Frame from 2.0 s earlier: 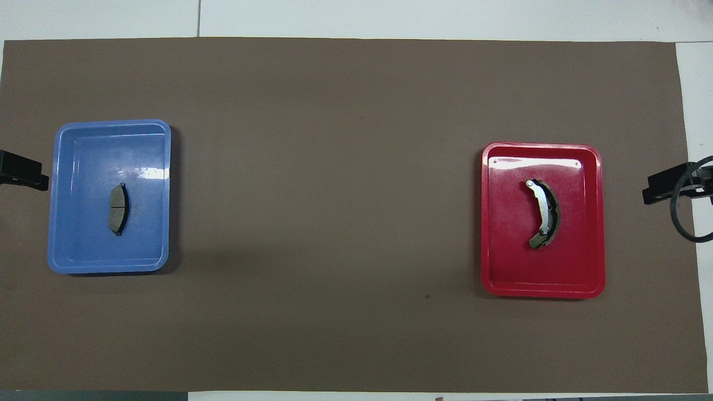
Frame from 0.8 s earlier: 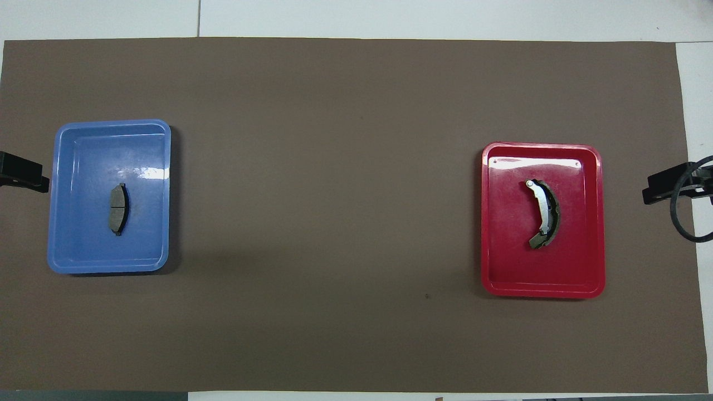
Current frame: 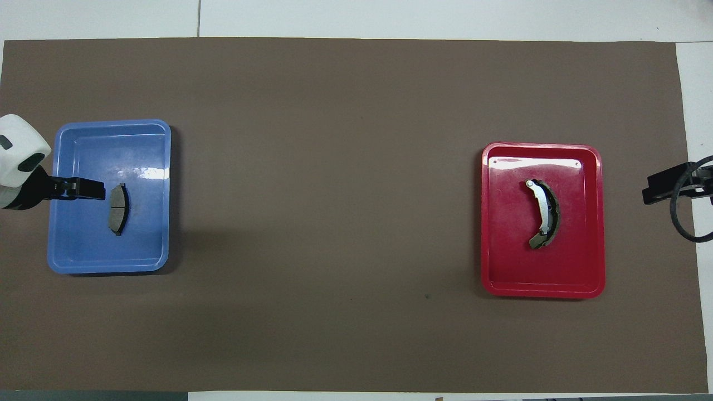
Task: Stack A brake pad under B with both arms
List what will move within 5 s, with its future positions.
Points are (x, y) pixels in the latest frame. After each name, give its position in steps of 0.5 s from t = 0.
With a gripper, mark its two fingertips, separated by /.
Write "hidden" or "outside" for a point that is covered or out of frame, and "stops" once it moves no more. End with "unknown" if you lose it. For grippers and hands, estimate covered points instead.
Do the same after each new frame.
small grey brake pad: (118, 209) (118, 209) (118, 209) (117, 206) (215, 210) (290, 215) (305, 217) stops
robot's left gripper: (94, 193)/(43, 193) (132, 203)/(91, 204) (124, 205)/(105, 206) (122, 202)/(104, 202) (227, 202)/(209, 201) (300, 209)/(283, 208) (314, 211)/(288, 210) (271, 185)/(229, 184) (144, 176)/(94, 177) (61, 174)/outside (38, 179)/outside
robot's right gripper: outside/(650, 196) outside/(650, 196) outside/(650, 196) outside/(650, 196) outside/(650, 196) outside/(650, 196) outside/(650, 196) outside/(650, 196) outside/(651, 195) (654, 187)/(599, 189) (576, 196)/(534, 199)

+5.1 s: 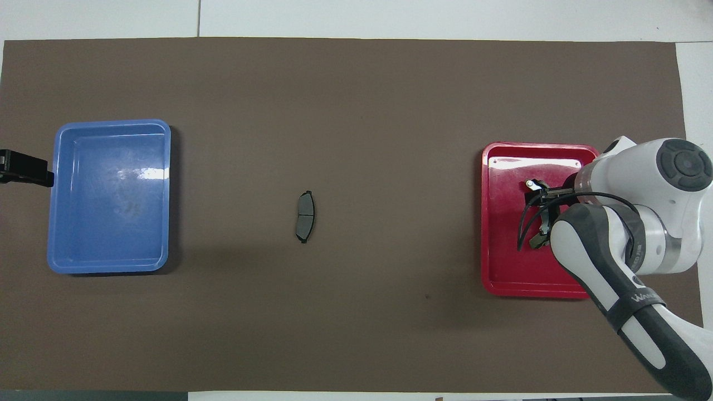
curved brake shoe: (544, 214) (544, 214) (545, 213) (529, 204) (440, 190) hidden hidden hidden hidden hidden hidden
robot's right gripper: (571, 198)/(531, 201) (563, 207)/(530, 209) (558, 212)/(534, 214) (553, 209)/(535, 211) (451, 182)/(431, 186) (341, 202)/(321, 205) (331, 202)/(313, 204) (320, 216)/(302, 217) (326, 219)/(308, 221) (327, 219)/(307, 221) (371, 180)/(328, 179)

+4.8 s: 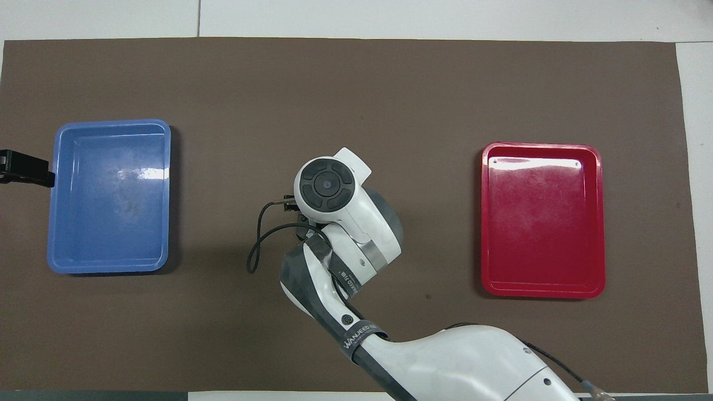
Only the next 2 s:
robot's right gripper: (343, 201)/(302, 203) (486, 160)/(436, 157) (637, 181)/(578, 180) (693, 191)/(632, 189) (709, 185)/(648, 182)

